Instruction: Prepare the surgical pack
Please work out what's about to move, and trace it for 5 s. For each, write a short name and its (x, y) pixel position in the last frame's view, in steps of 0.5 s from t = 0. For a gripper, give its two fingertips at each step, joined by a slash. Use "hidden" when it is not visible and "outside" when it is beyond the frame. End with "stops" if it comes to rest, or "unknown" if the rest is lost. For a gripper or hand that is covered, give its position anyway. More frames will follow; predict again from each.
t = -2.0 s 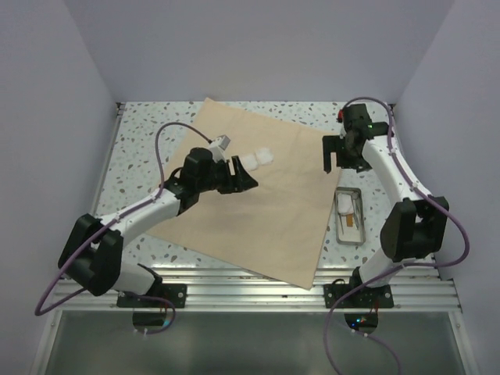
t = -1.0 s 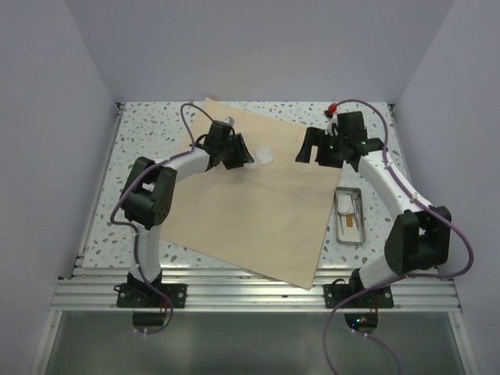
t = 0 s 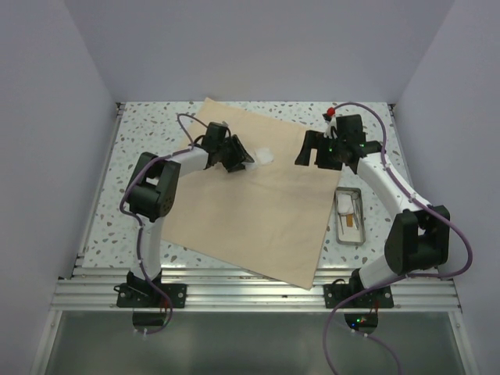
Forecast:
white gauze pad: (249, 162) (250, 161) (251, 161) (249, 159) (252, 156) (261, 154) (266, 153) stops
robot's left gripper: (245, 167)/(253, 161) (246, 167)/(251, 164) (247, 167)/(248, 166) (244, 164)/(244, 164) (248, 153)/(248, 153) (264, 151)/(264, 151) (263, 157)/(263, 157) (262, 159)/(263, 159) (255, 161)/(263, 159) (250, 152)/(261, 149) (254, 155)/(264, 151)

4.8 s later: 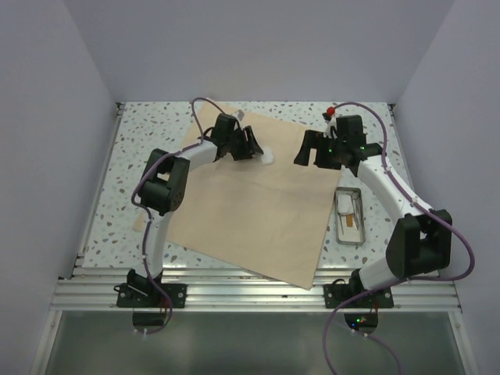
white gauze pad: (266, 155) (266, 155) (267, 156) (268, 157) (266, 153) (266, 161) (266, 179) (266, 183) (267, 184) (271, 183) (302, 195)
white gauze pad: (265, 156) (265, 156) (266, 157) (268, 157) (266, 155) (266, 162) (266, 179) (266, 183) (267, 184) (271, 183) (302, 195)
robot's left gripper: (252, 156)/(262, 153) (257, 154)/(266, 150) (261, 154)/(270, 150) (265, 154)/(265, 154) (264, 150)/(264, 150) (264, 155)/(264, 155) (264, 173)/(264, 173) (266, 178)/(266, 178) (267, 180)/(267, 180) (263, 176)/(268, 179) (238, 183)/(246, 183)
robot's right gripper: (295, 161)/(317, 164) (295, 161)/(317, 164) (295, 161)/(316, 163) (295, 161)/(316, 163) (290, 164)/(311, 166) (273, 176)/(288, 174) (264, 185)/(275, 176) (264, 187)/(272, 178) (264, 190)/(267, 185) (268, 187)/(268, 187) (336, 187)/(336, 187)

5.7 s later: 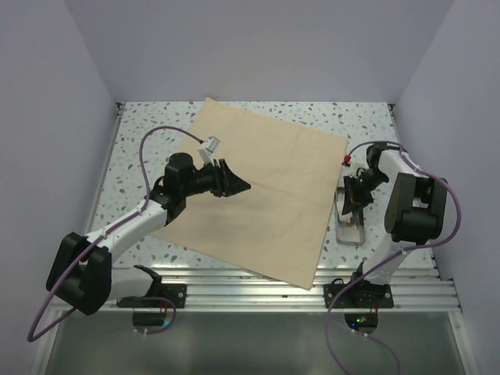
white gauze pad: (345, 213) (345, 218) (347, 221) (353, 223) (358, 222) (358, 222) (357, 222) (337, 211) (294, 198) (273, 210) (273, 210)
white gauze pad: (345, 213) (345, 218) (347, 221) (353, 223) (358, 222) (358, 222) (357, 222) (337, 211) (294, 198) (273, 210) (273, 210)
metal instrument tray: (349, 216) (349, 216) (349, 216) (351, 216) (355, 216) (354, 216) (354, 215) (334, 200) (291, 182) (273, 197) (273, 197)
robot's left gripper: (243, 184)/(249, 186) (245, 188)/(250, 189) (245, 190)/(250, 191) (245, 191)/(250, 193) (246, 192)/(250, 193) (245, 195)/(250, 196) (245, 196)/(250, 197) (243, 195)/(248, 196) (235, 181)/(243, 180) (242, 187)/(251, 186) (256, 194)/(265, 195)
robot's right gripper: (344, 215)/(344, 215) (345, 217)/(345, 217) (345, 224)/(345, 224) (347, 225)/(354, 225) (353, 204)/(380, 204) (363, 210)/(376, 210) (365, 210)/(365, 210) (373, 184)/(373, 184) (300, 176)/(300, 176) (281, 191)/(287, 192) (279, 180)/(305, 178)

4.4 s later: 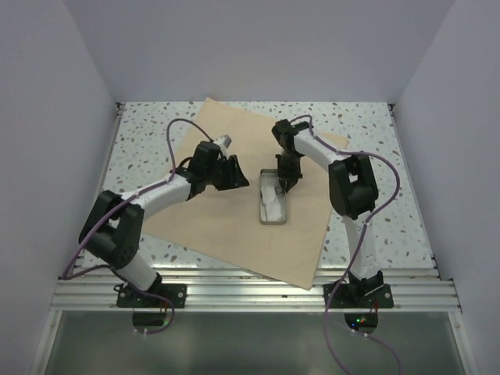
white gauze pad: (273, 210) (273, 210) (273, 210) (265, 208) (248, 203) (239, 199) stops
white gauze pad: (273, 210) (273, 210) (273, 210) (265, 208) (248, 203) (239, 199) stops
metal instrument tray: (273, 197) (273, 197) (273, 197) (267, 196) (257, 193) (252, 191) (255, 193) stops
robot's left gripper: (239, 185)/(248, 184) (254, 193)/(264, 194) (256, 203)/(263, 204) (258, 200)/(260, 200) (241, 188)/(241, 188) (245, 179)/(245, 179) (248, 184)/(248, 184) (248, 185)/(249, 186) (238, 174)/(246, 185) (216, 163)/(216, 163) (186, 203)/(186, 203)
robot's right gripper: (284, 191)/(286, 191) (276, 184)/(301, 182) (290, 174)/(316, 172) (291, 176)/(317, 174) (283, 185)/(307, 184) (279, 187)/(302, 186) (278, 187)/(300, 186) (278, 192)/(300, 191) (280, 189)/(303, 187) (287, 159)/(297, 159) (303, 158)/(303, 158)

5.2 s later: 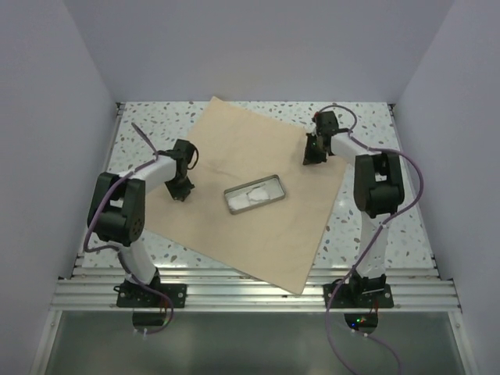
white gauze pad: (240, 202) (234, 200) (229, 198) stops
white gauze pad: (240, 202) (234, 200) (229, 198) stops
metal instrument tray: (255, 195) (250, 195) (245, 195) stops
robot's left gripper: (182, 199)/(182, 199) (180, 184)/(180, 184) (180, 175)/(180, 175) (180, 168)/(180, 168) (183, 186)/(183, 186) (178, 179)/(182, 177) (156, 198)/(161, 193) (150, 201)/(155, 196) (148, 200)/(152, 195) stops
robot's right gripper: (305, 164)/(305, 164) (306, 182)/(306, 182) (300, 186)/(300, 186) (301, 190)/(302, 190) (302, 179)/(313, 179) (261, 267)/(274, 252) (247, 302)/(252, 286) (235, 307)/(239, 291) (233, 304)/(236, 292) (233, 299)/(234, 292) (235, 293)/(235, 293)

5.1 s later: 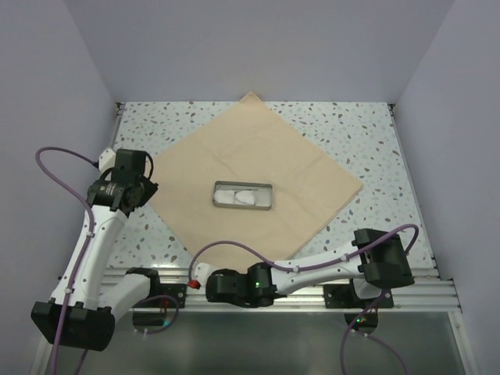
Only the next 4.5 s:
beige wrapping cloth: (247, 192) (247, 186) (247, 180) stops
robot's left gripper: (147, 194)/(151, 190) (157, 175)/(161, 172) (157, 176)/(160, 174) (150, 181)/(158, 178) (152, 178)/(162, 175) (155, 184)/(164, 181) stops
robot's right gripper: (231, 290)/(231, 290) (222, 243)/(222, 243) (225, 185)/(225, 185) (233, 148)/(233, 148) (233, 152)/(233, 152) (240, 139)/(240, 139) (242, 124)/(242, 124) (247, 126)/(247, 126) (251, 135)/(251, 135) (245, 137)/(257, 135)

